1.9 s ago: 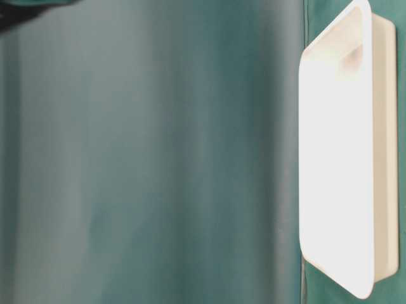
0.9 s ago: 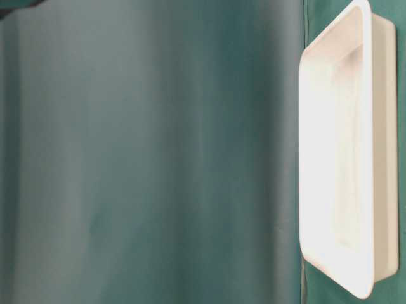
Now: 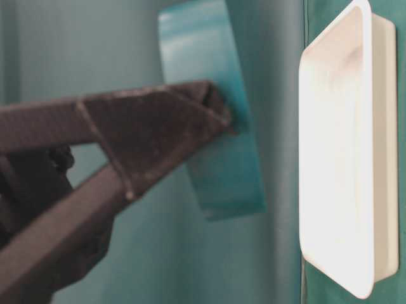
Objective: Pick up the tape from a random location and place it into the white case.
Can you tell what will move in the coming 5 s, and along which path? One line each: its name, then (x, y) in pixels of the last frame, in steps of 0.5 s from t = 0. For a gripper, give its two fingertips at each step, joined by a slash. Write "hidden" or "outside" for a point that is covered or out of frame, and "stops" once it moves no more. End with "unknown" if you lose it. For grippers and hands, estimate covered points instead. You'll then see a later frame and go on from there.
teal tape roll: (213, 109) (208, 124) (200, 160) (199, 171) (201, 169) (202, 169) (258, 170) (326, 165) (333, 161) (347, 156) (352, 155)
left gripper: (225, 108)/(217, 123) (214, 111)/(210, 126) (202, 143)/(200, 154) (201, 154)/(198, 164) (204, 153)/(201, 163) (205, 153)/(202, 163) (261, 154)/(258, 165) (335, 148)/(327, 162) (342, 145)/(333, 161) (339, 137)/(326, 161) (270, 143)/(265, 168)

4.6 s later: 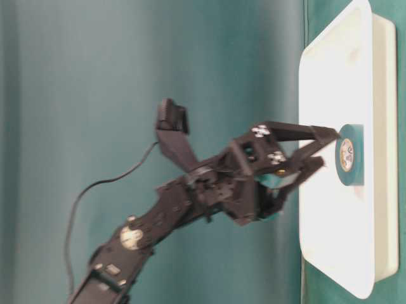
left gripper: (338, 134)/(324, 161) (245, 146)/(243, 171) (200, 164)/(202, 176) (206, 184)/(202, 177) outside outside outside outside outside outside outside

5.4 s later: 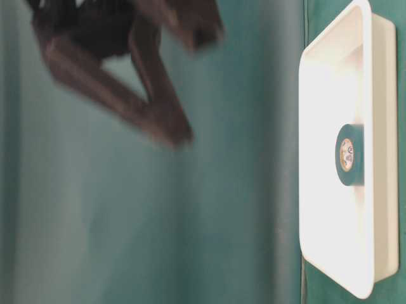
right gripper: (211, 43)/(184, 143) (299, 74)/(282, 176) (386, 104)/(380, 210) (405, 108)/(405, 217) (405, 108)/(405, 217) outside outside outside outside outside outside

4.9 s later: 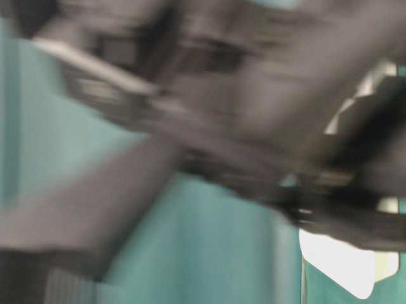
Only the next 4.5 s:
black tape roll: hidden (357, 125) (184, 93) (188, 92) (204, 139) (213, 165) (211, 157) (216, 144) (238, 104) (240, 100)
right gripper: outside (365, 152)/(352, 177) (189, 121)/(180, 147) (193, 119)/(184, 146) (208, 153)/(203, 166) (215, 168)/(214, 173) (212, 155)/(215, 157) (217, 142)/(219, 145) (239, 103)/(241, 106) (241, 99)/(244, 102)

